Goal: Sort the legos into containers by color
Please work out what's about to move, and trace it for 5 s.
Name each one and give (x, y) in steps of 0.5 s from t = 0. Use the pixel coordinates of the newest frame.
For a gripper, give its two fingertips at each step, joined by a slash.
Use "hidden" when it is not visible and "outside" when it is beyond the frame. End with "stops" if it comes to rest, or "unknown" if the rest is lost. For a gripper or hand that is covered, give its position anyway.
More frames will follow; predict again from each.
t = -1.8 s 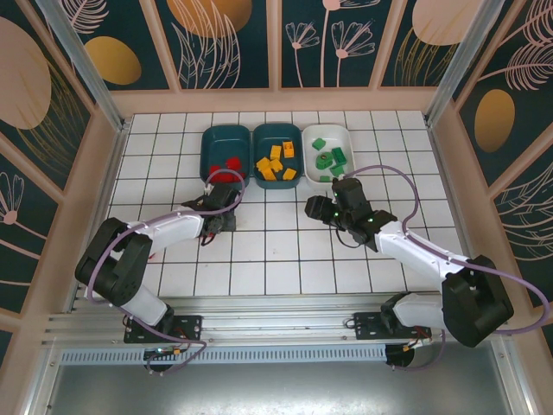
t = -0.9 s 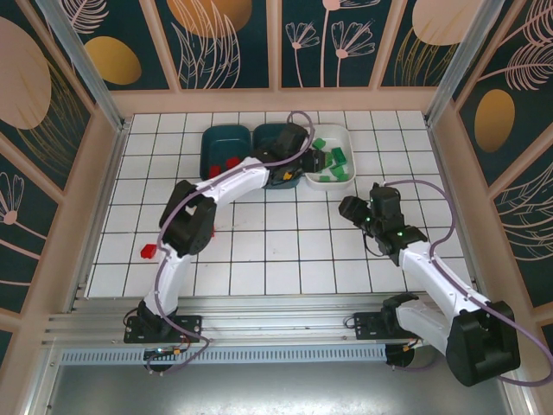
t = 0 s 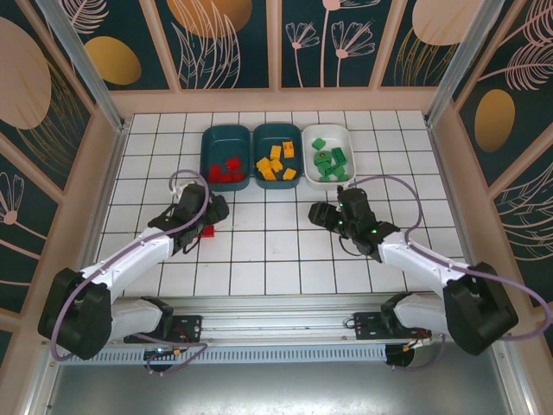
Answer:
long red lego brick: (203, 231) (203, 231) (203, 231) (203, 231) (203, 231) (203, 231) (203, 231) (202, 232) (202, 233) (201, 234) (242, 193)
robot's left gripper: (193, 214)/(219, 203) (191, 221)/(208, 212) (195, 213)/(212, 206) (199, 210)/(207, 207) (254, 163)/(262, 160) (247, 155)/(272, 146) (168, 219)/(186, 198) (159, 200)/(172, 175) (155, 194)/(164, 166) (163, 205)/(169, 176) (157, 213)/(165, 185)
robot's right gripper: (313, 211)/(329, 215) (303, 211)/(319, 215) (304, 210)/(320, 214) (304, 207)/(321, 211) (312, 203)/(328, 207) (308, 199)/(325, 203) (224, 229)/(246, 212) (206, 237)/(219, 216) (198, 239)/(205, 226) (200, 238)/(203, 231) (212, 215)/(217, 209)

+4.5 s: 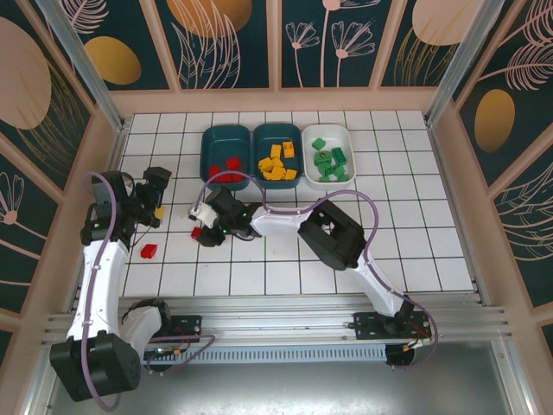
long red lego brick: (201, 234) (242, 193) (272, 160) (263, 162) hidden (232, 171) stops
short red lego brick: (149, 251) (149, 251) (149, 251) (149, 251) hidden (150, 251) (151, 250) (152, 248) (158, 243) (166, 235) (174, 227)
robot's left gripper: (163, 205)/(169, 176) (157, 213)/(165, 185) (165, 230)/(173, 202) (168, 230)/(177, 203) (151, 243)/(162, 213) (142, 272)/(145, 239) (144, 265)/(148, 235) (145, 260)/(151, 239) (145, 258)/(151, 245) (147, 246)/(153, 235) (165, 230)/(170, 223)
robot's right gripper: (200, 238)/(203, 231) (212, 214)/(217, 208) (271, 170)/(278, 167) (240, 166)/(247, 164) (226, 164)/(240, 159) (235, 180)/(251, 174) (245, 189)/(262, 184) (237, 186)/(252, 181) (264, 202)/(277, 198) (307, 202)/(320, 200) (311, 204)/(322, 202)

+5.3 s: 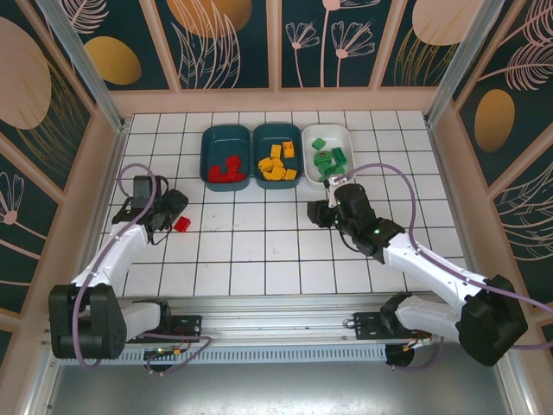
short red lego brick: (181, 224) (181, 224) (181, 228) (182, 231) (190, 234) (201, 233) (206, 233) hidden hidden hidden (239, 161)
robot's left gripper: (172, 213)/(181, 201) (163, 211)/(184, 197) (182, 216)/(204, 206) (177, 219)/(200, 207) (182, 232)/(206, 221) (200, 234)/(223, 225) (199, 234)/(217, 228) (209, 212)/(217, 210) (232, 159)/(244, 156) (204, 150)/(233, 141) (160, 206)/(187, 197)
robot's right gripper: (311, 204)/(322, 202) (310, 204)/(323, 202) (308, 205)/(321, 203) (307, 204)/(320, 202) (308, 205)/(321, 203) (308, 205)/(321, 203) (308, 206)/(321, 204) (308, 206)/(320, 204) (308, 201)/(321, 199) (296, 180)/(321, 178) (287, 170)/(314, 167)

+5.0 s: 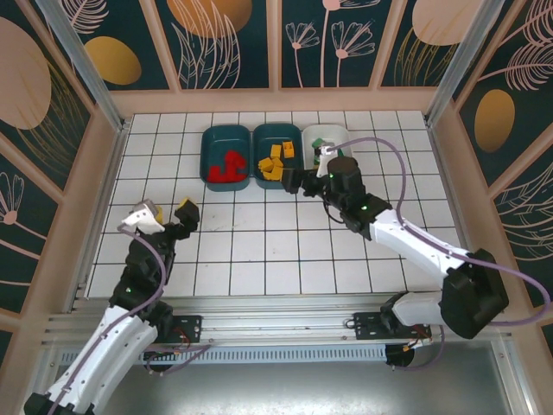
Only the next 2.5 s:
robot's left gripper: (160, 207)/(187, 198) (151, 210)/(182, 200) (138, 208)/(169, 196) (139, 198)/(169, 189) stops
robot's right gripper: (286, 171)/(314, 168) (344, 179)/(374, 176) (372, 192)/(402, 194) (372, 184)/(401, 186) stops

